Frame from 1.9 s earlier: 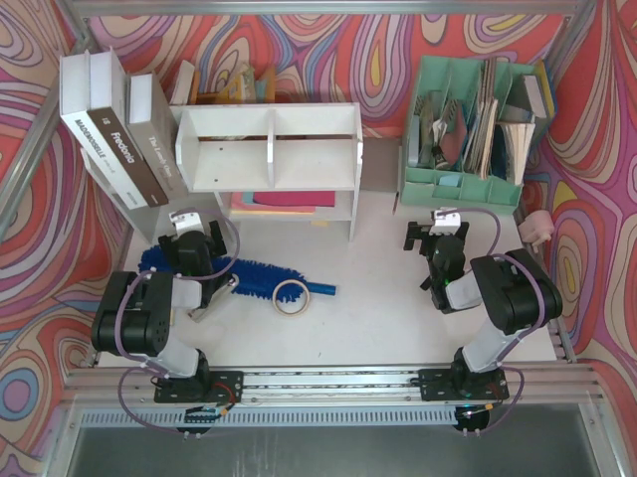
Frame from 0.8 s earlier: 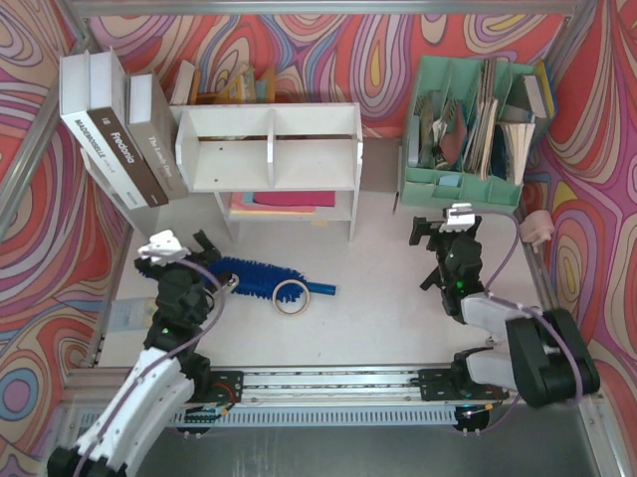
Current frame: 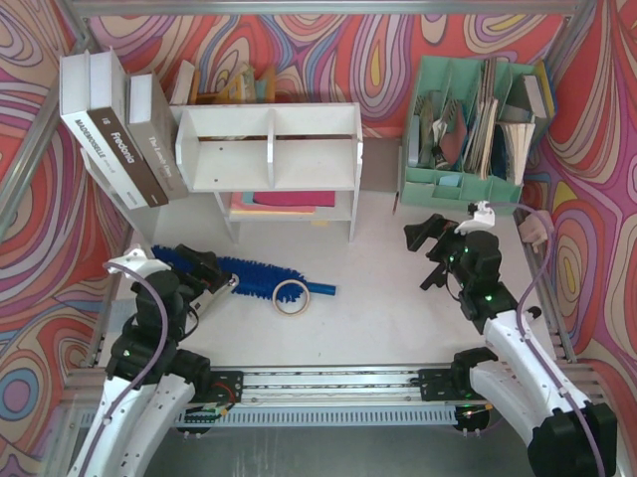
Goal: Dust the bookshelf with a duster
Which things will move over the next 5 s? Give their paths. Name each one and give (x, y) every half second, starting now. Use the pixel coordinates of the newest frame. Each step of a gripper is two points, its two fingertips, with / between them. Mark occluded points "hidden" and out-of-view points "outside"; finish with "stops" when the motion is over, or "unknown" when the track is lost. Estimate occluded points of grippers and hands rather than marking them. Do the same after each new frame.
masking tape roll: (291, 297) (291, 297) (291, 297) (291, 297) (291, 297) (290, 297) (289, 297) (273, 307) (255, 325) (247, 332) (246, 333)
robot's left gripper: (184, 274)/(211, 253) (230, 285)/(263, 278) (261, 297)/(287, 298) (273, 296)/(287, 296) (270, 295)/(281, 295) (270, 296)/(278, 296) (272, 296)/(276, 296) (257, 305)/(262, 305) (237, 327)/(241, 326) (224, 338)/(241, 333) (207, 308)/(244, 296)
robot's right gripper: (407, 227)/(435, 233) (396, 251)/(423, 255) (392, 256)/(418, 259) (391, 259)/(417, 262) stops

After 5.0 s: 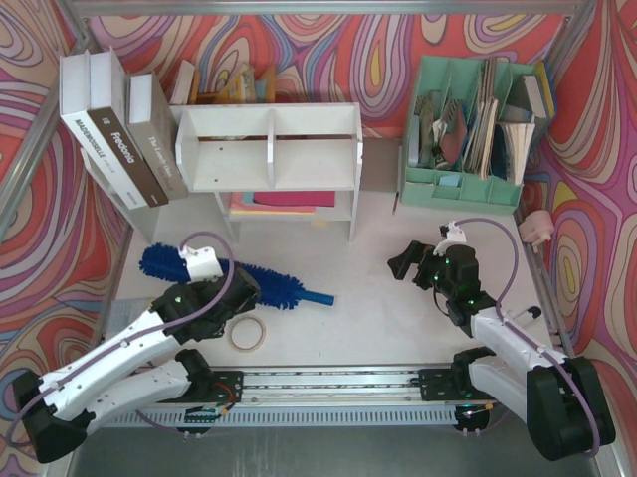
beige and black stapler: hidden (212, 297) (212, 297) (212, 297) (212, 299) (209, 293) (202, 292) (186, 320) (178, 334) stops
robot's left gripper: (205, 308)/(242, 296) (194, 306)/(219, 277) (207, 317)/(212, 281) (210, 309)/(208, 280) (214, 305)/(213, 282) (214, 298)/(213, 288) (204, 298)/(204, 287) (179, 326)/(180, 315) (177, 335)/(178, 325) (178, 341)/(179, 331) (181, 341)/(182, 330)

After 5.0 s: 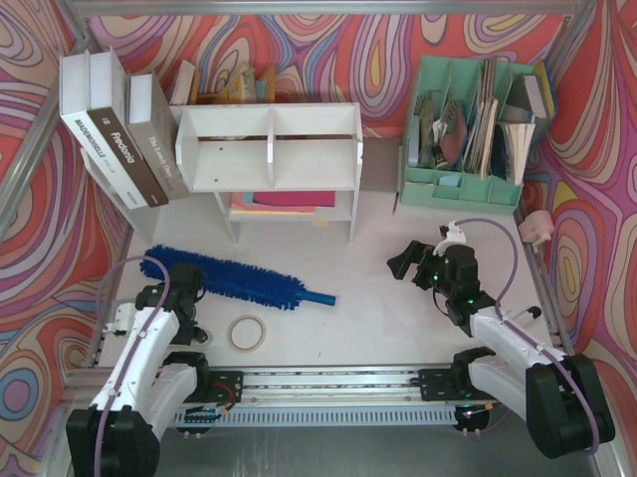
blue fluffy duster: (231, 279) (231, 279) (231, 279) (231, 279) (231, 279) (231, 279) (231, 279) (232, 279) (240, 274) (252, 277) (249, 285)
robot's left gripper: (181, 341)/(182, 330) (179, 344)/(181, 327) (160, 325)/(166, 287) (160, 325)/(176, 289) (166, 317)/(184, 283) (168, 315)/(186, 282) (168, 315)/(187, 282) (168, 315)/(186, 282) (186, 310)/(199, 277) (200, 297)/(209, 266) (206, 282)/(213, 256)
robot's right gripper: (389, 261)/(415, 265) (390, 261)/(416, 265) (371, 261)/(397, 257) (307, 290)/(329, 263) (274, 292)/(290, 265) (258, 296)/(269, 270) (261, 294)/(267, 280) (263, 288)/(266, 282) (278, 287)/(280, 281) (289, 291)/(292, 286) (284, 297)/(286, 292)

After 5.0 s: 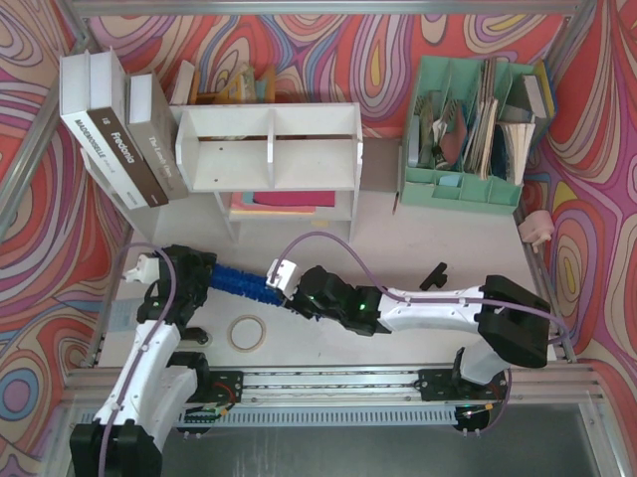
blue fluffy duster: (249, 285) (237, 283) (221, 287) (213, 286) (212, 283) (214, 281) (213, 280) (219, 270) (241, 226) (231, 181) (236, 196)
robot's left gripper: (206, 281)/(213, 256) (198, 262)/(199, 262) (179, 266)/(181, 261) (172, 264)/(173, 260) (172, 260)/(174, 255) (178, 259)/(179, 254) (176, 259)/(178, 254) (161, 278)/(172, 242) (90, 304)/(103, 263) (100, 309)/(119, 268) (109, 310)/(128, 271)
robot's right gripper: (283, 298)/(286, 292) (276, 303)/(281, 292) (291, 314)/(303, 284) (311, 332)/(323, 298) (312, 336)/(322, 305) (311, 333)/(317, 313) (312, 329)/(314, 319) (317, 322)/(320, 312) (331, 306)/(336, 297) (307, 284)/(314, 276) (304, 290)/(311, 284)

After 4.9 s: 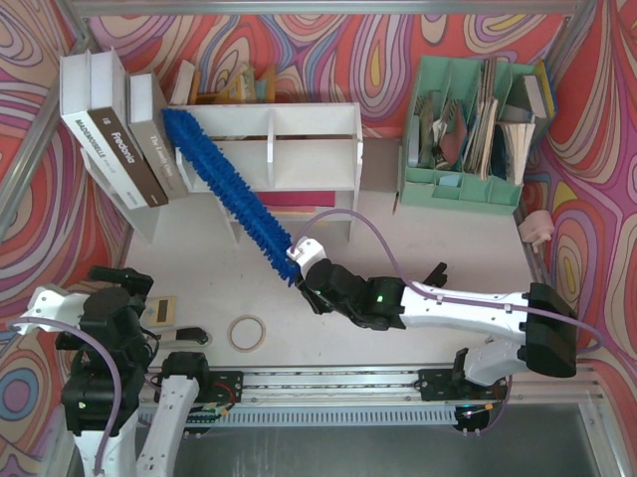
blue fluffy duster: (236, 199) (233, 181) (240, 182) (236, 145) (193, 152) (174, 159) (180, 148) (146, 139) (116, 152) (138, 136) (179, 112)
white Mademoiselle book: (99, 134) (99, 134) (99, 134) (99, 134) (98, 134) (74, 139) (68, 140) stops
brown Fredonia book: (123, 131) (123, 131) (123, 131) (123, 131) (123, 131) (102, 132) (96, 132) stops
grey The Lonely Ones book: (157, 137) (157, 137) (157, 137) (157, 137) (156, 137) (142, 139) stops
robot's left gripper: (108, 310)/(127, 271) (111, 311)/(131, 272) (113, 312)/(133, 274) (116, 311)/(138, 274) (116, 311)/(139, 274) (117, 311)/(139, 274) (120, 309)/(142, 273) (123, 308)/(146, 272) stops
robot's right gripper: (303, 292)/(311, 285) (297, 278)/(305, 271) (299, 282)/(306, 276) (289, 262)/(298, 257) (256, 259)/(265, 252) (252, 275)/(260, 267) (267, 257)/(276, 250) (245, 258)/(253, 249) (221, 265)/(228, 256) (236, 242)/(244, 234) (257, 217)/(265, 211)

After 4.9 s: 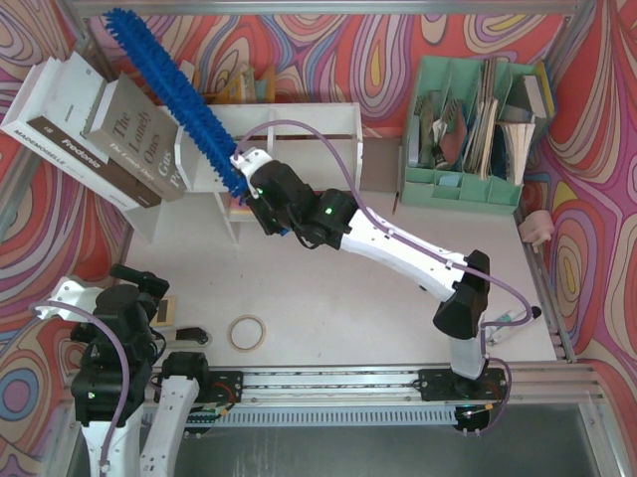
blue fluffy duster: (187, 109) (132, 129) (117, 139) (135, 110) (129, 90) (113, 124) (101, 150) (117, 169) (140, 198) (143, 197) (146, 200)
robot's right gripper: (258, 217)/(266, 210) (235, 256)/(242, 246) (229, 250)/(235, 241) (258, 212)/(266, 204) (225, 207)/(231, 196) (231, 221)/(234, 210) (253, 208)/(257, 198) (245, 220)/(249, 209) (276, 240)/(279, 229) (273, 228)/(276, 217) (275, 238)/(279, 228)

